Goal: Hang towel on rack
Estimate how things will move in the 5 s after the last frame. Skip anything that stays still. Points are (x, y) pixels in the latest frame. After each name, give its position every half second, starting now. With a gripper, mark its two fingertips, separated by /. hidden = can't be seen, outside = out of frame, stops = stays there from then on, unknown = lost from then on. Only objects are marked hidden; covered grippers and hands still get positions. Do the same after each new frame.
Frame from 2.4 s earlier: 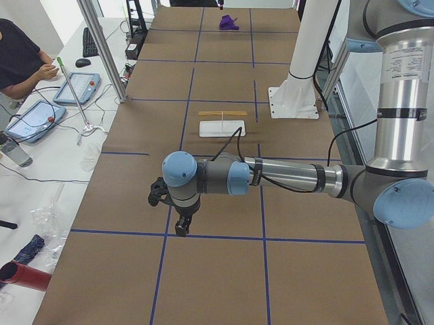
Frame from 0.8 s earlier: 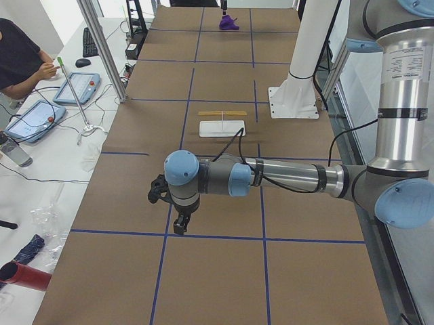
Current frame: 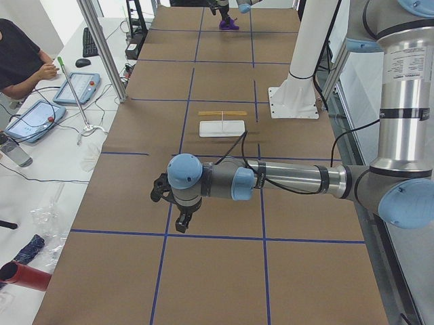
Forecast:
purple towel: (229, 24) (229, 24) (229, 24) (224, 23) (216, 23) (207, 24) (204, 30) (208, 39) (212, 46) (216, 49) (217, 49)
robot's left gripper: (186, 226)/(196, 203) (185, 224)/(196, 201) (185, 223)/(195, 200) (184, 222)/(195, 199) (178, 213)/(190, 191) (167, 188)/(176, 166) (181, 146)/(182, 126) (196, 107)/(189, 90) (209, 83)/(199, 69) (206, 72)/(195, 59) (209, 65)/(197, 53)
robot's right gripper: (227, 28)/(224, 21) (228, 29)/(224, 23) (225, 26)/(225, 26) (221, 20)/(221, 19) (217, 7)/(217, 7) (209, 6)/(209, 6) (203, 13)/(203, 13) (207, 21)/(207, 21) (213, 26)/(213, 26) (217, 30)/(217, 30) (217, 30)/(216, 30)

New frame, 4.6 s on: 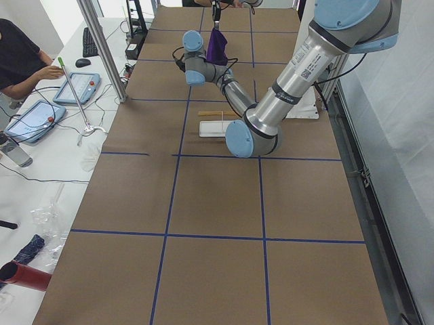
robot's left gripper: (206, 71)/(195, 58) (210, 65)/(197, 53) (212, 62)/(199, 51) (213, 63)/(202, 53) (212, 62)/(206, 56) (209, 60)/(209, 59) (210, 59)/(209, 59) (212, 67)/(211, 66) (216, 86)/(215, 85) (214, 104)/(213, 103) (212, 115)/(211, 114)
robot's right gripper: (217, 30)/(217, 30) (216, 30)/(216, 30) (216, 29)/(216, 29) (216, 28)/(216, 28) (215, 28)/(215, 28) (215, 28)/(215, 28) (214, 28)/(214, 28) (210, 21)/(209, 21) stops

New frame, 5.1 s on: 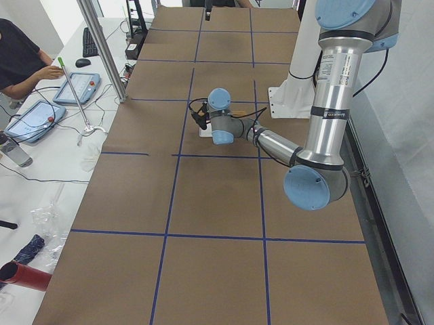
robot's left gripper: (212, 117)/(211, 116) (213, 127)/(206, 119) (200, 137)/(188, 123) (187, 157)/(180, 139) (181, 190)/(185, 168) (169, 230)/(182, 209) (178, 242)/(186, 218) (189, 234)/(194, 209) (192, 234)/(197, 210) (196, 236)/(201, 211) (197, 233)/(202, 208)
robot's right gripper: (208, 21)/(207, 21) (207, 21)/(207, 21) (206, 20)/(206, 19) (204, 15)/(205, 13) (208, 9)/(207, 4) (213, 7)/(210, 1) (216, 8)/(213, 3) stops

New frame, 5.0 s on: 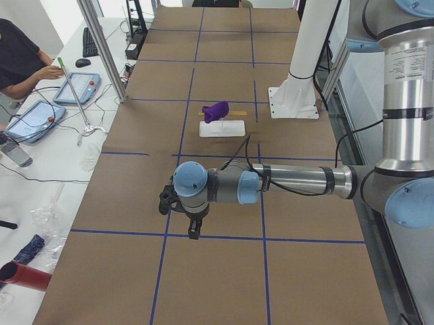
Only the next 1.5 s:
robot's left gripper: (197, 233)/(202, 208) (190, 225)/(197, 201) (189, 221)/(196, 197) (191, 219)/(198, 196)

